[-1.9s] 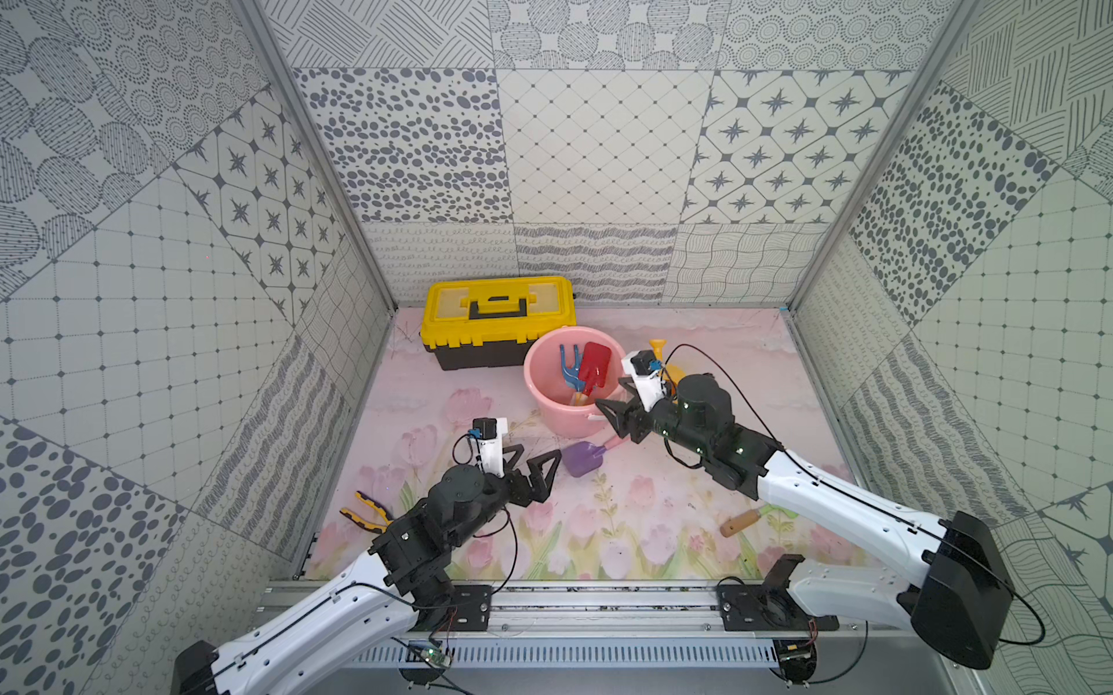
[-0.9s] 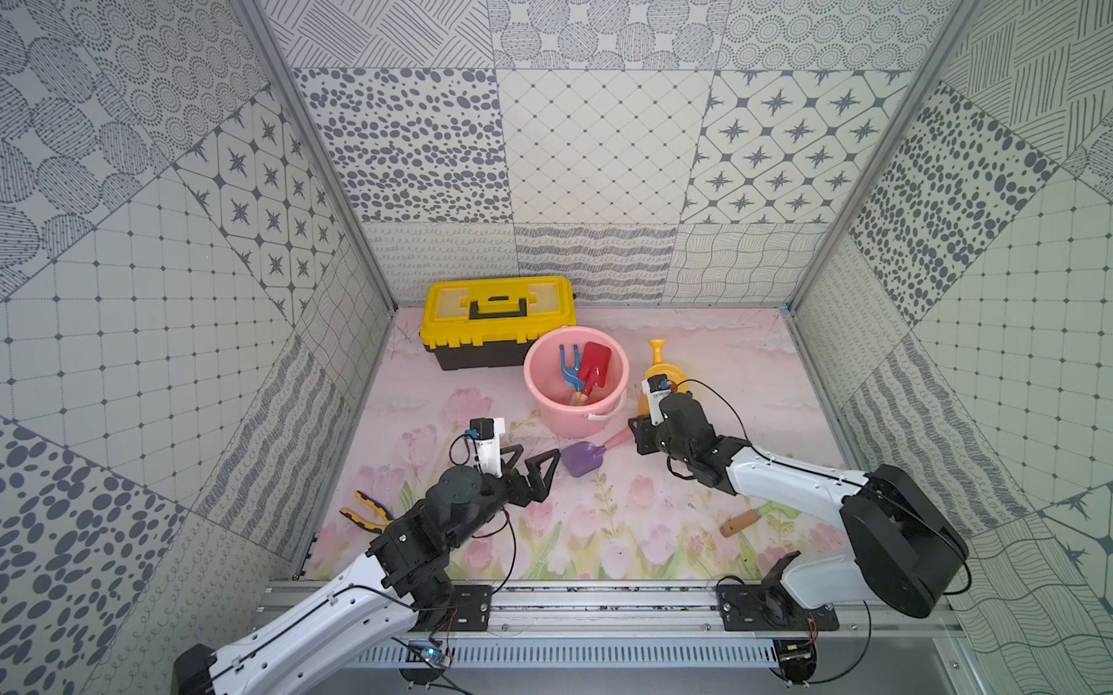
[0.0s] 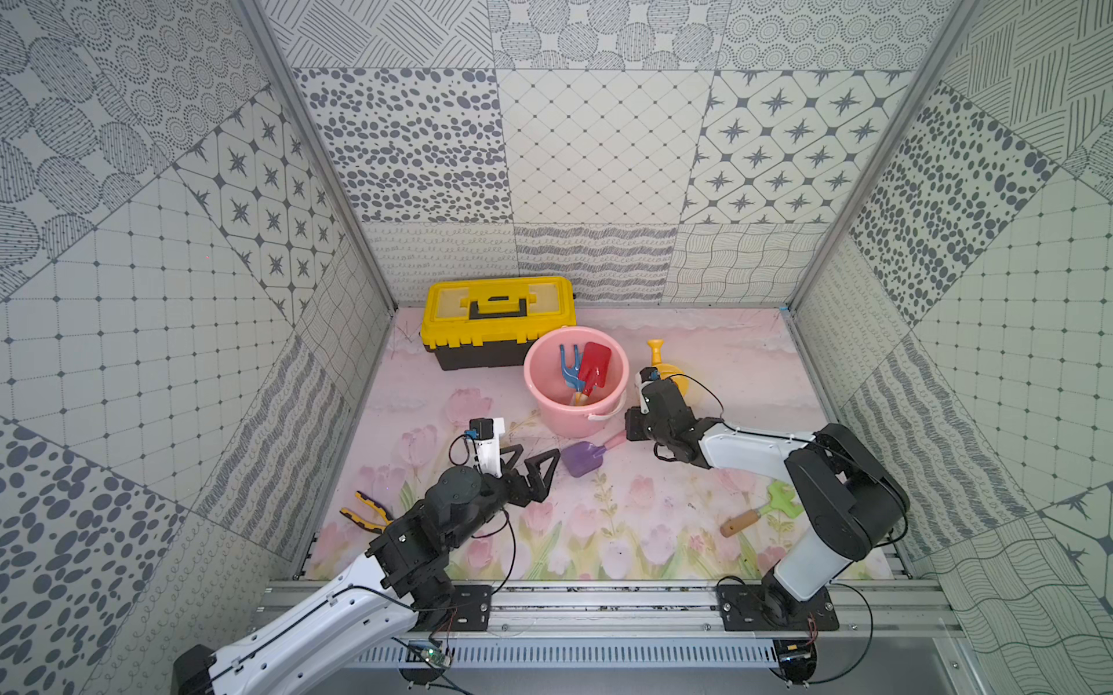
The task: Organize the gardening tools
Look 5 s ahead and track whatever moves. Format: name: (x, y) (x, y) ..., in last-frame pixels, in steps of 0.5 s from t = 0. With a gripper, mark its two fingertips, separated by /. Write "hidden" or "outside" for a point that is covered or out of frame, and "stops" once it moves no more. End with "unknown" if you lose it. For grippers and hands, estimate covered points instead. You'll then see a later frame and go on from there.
purple shovel with pink handle: (593, 453) (593, 453) (593, 457) (593, 459) (591, 461) (588, 468) (573, 486) (573, 455) (581, 449) (592, 439) (601, 405)
robot's left gripper: (523, 445)/(557, 451) (523, 445)/(557, 451) (523, 445)/(557, 451) (522, 445)/(556, 451) (522, 445)/(556, 451) (520, 445)/(555, 450) (515, 449)/(550, 451) (523, 460)/(543, 459) (555, 453)/(568, 451) (574, 435)/(575, 434) (578, 396)/(579, 396)
robot's right gripper: (625, 416)/(631, 416) (626, 432)/(631, 432) (622, 464)/(628, 463) (612, 476)/(634, 467) (615, 468)/(640, 459) (610, 500)/(621, 492) (598, 522)/(605, 511) (595, 488)/(603, 478) (605, 487)/(613, 476) (612, 481)/(621, 470) (625, 470)/(663, 444)

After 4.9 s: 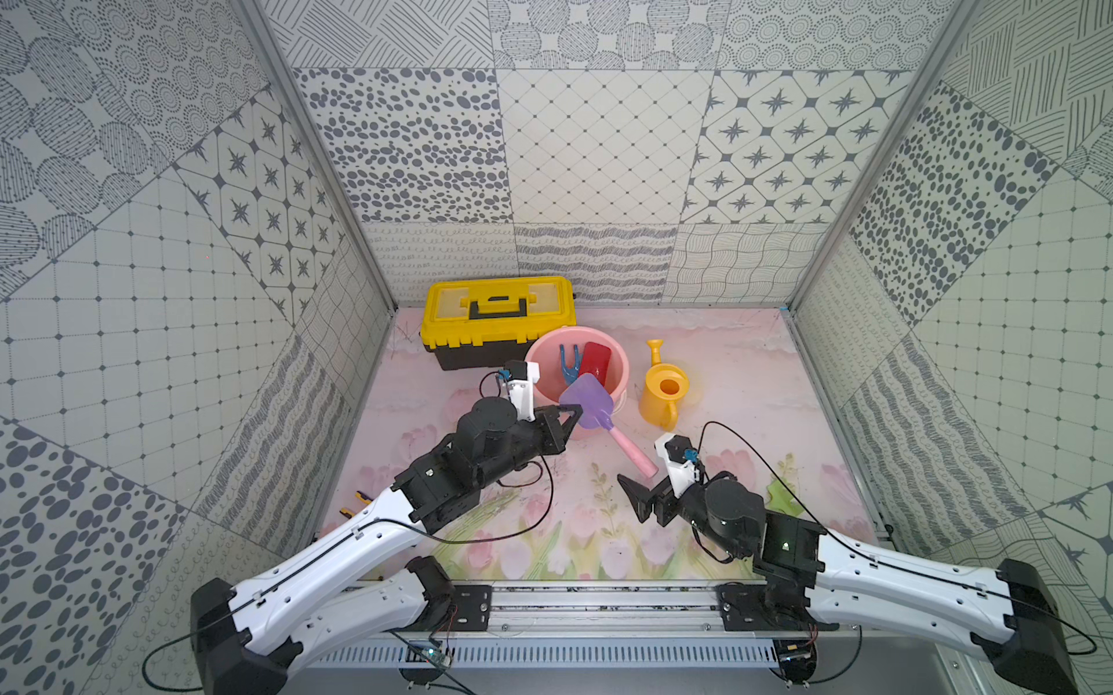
purple shovel with pink handle: (602, 419) (596, 351) (570, 329) (577, 367) stops
green rake with wooden handle: (762, 511) (762, 511) (762, 511) (762, 511) (762, 511) (762, 511) (762, 511) (762, 511) (756, 505) (745, 457) (698, 422)
robot's left gripper: (579, 408)/(580, 408) (569, 344)/(571, 344) (549, 312)/(551, 312) (556, 337)/(577, 346) (555, 354)/(591, 361) (570, 427)/(605, 439) (566, 451)/(599, 466) (565, 451)/(597, 465) (565, 452)/(597, 465) (563, 449)/(596, 462) (565, 436)/(600, 445)
robot's right gripper: (618, 477)/(654, 448) (645, 459)/(687, 442) (645, 462)/(687, 445) (647, 461)/(690, 445) (658, 452)/(703, 442) (687, 449)/(729, 457) (721, 474)/(764, 500) (732, 497)/(766, 526) (722, 510)/(748, 530) (729, 488)/(740, 496) (688, 443)/(700, 442)

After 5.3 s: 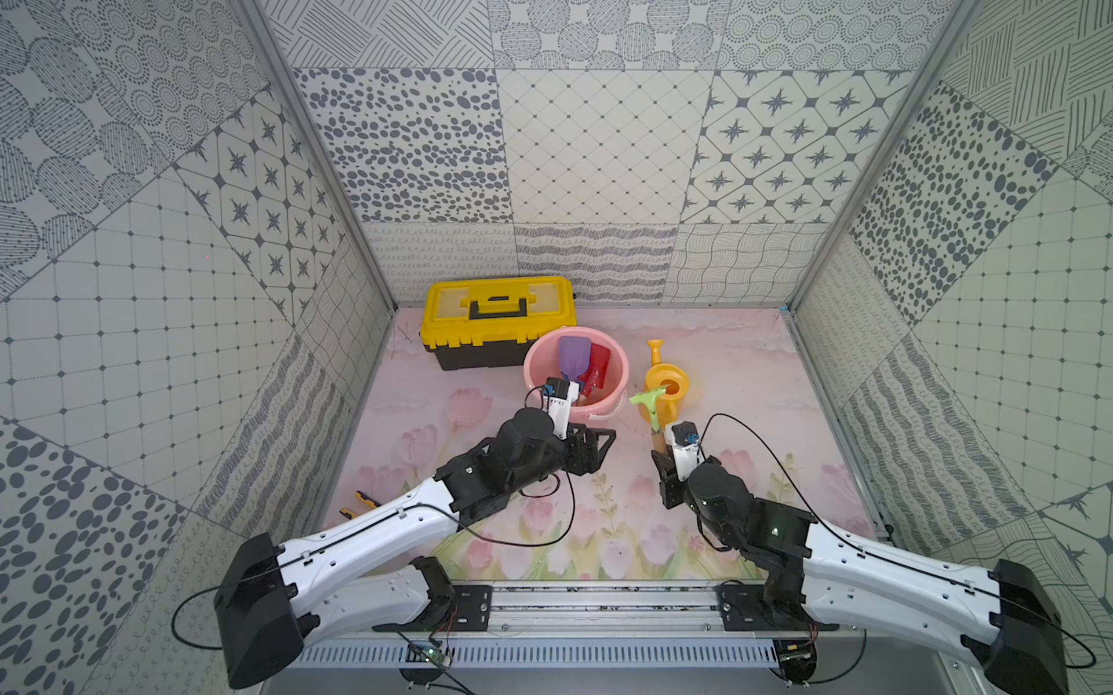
green rake with wooden handle: (652, 419) (650, 419) (654, 417) (658, 415) (659, 415) (661, 414) (661, 413) (659, 412) (656, 402) (625, 350) (591, 321)
robot's left gripper: (588, 425)/(615, 432) (627, 416)/(643, 420) (634, 404)/(644, 405) (635, 400)/(642, 401) (644, 401)/(649, 402) (650, 397)/(652, 397) (649, 396)/(651, 396) (648, 393)/(651, 394) (646, 387)/(647, 387) (615, 342)/(617, 343) (576, 298)/(578, 299)

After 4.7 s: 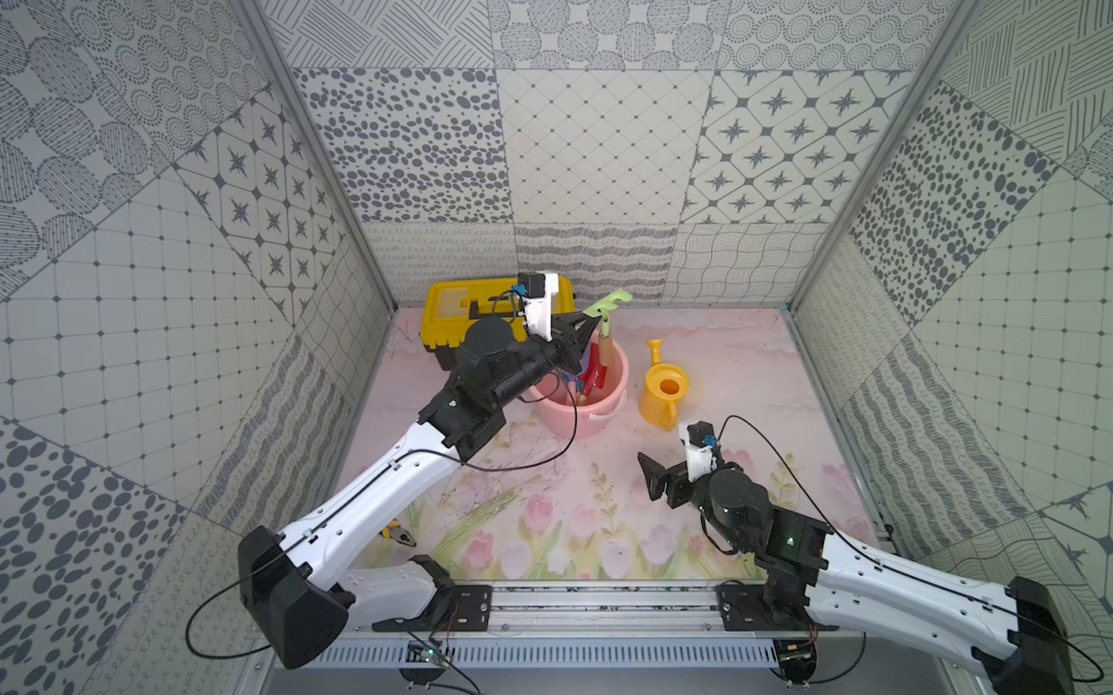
green rake with wooden handle: (607, 323) (581, 320) (590, 349) (594, 355) (596, 357) (595, 364) (588, 381) stops
robot's left gripper: (596, 316)/(598, 317) (576, 308)/(577, 308) (580, 337)/(584, 338) (567, 332)/(586, 335) (572, 326)/(591, 327) (593, 323)/(618, 322) (577, 332)/(595, 328) (564, 346)/(586, 339) (476, 378)/(518, 362) (435, 412)/(475, 401) (436, 415)/(476, 407)
robot's right gripper: (639, 455)/(680, 438) (640, 455)/(681, 439) (640, 456)/(681, 439) (643, 454)/(685, 438) (644, 454)/(685, 438) (642, 455)/(683, 439) (642, 455)/(683, 439) (644, 454)/(686, 438) (679, 434)/(727, 431) (730, 406)/(778, 415) (732, 394)/(776, 403)

